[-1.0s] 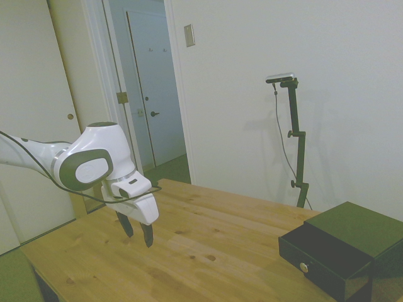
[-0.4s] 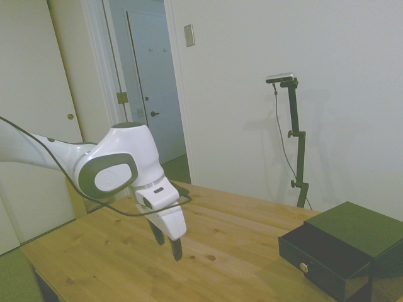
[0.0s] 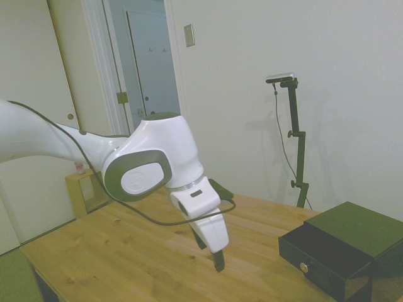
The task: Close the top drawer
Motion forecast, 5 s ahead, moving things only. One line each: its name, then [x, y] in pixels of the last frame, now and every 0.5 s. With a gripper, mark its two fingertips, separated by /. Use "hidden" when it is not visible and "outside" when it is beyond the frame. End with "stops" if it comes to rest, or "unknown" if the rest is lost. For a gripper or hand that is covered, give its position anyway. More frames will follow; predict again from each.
black drawer with gold knob: [332, 253] [332, 253] [332, 253] [332, 253] [332, 253] [332, 253] [339, 249] [350, 242] [356, 238] stops
gripper: [220, 267]/[205, 246] [268, 279]/[248, 254] [286, 276]/[263, 252] [283, 269]/[270, 255] [281, 263]/[277, 260] [293, 257]/[293, 257] [310, 254]/[310, 254] [322, 245]/[322, 245] [330, 241]/[330, 241] [331, 240]/[331, 240] [297, 229]/[297, 229]

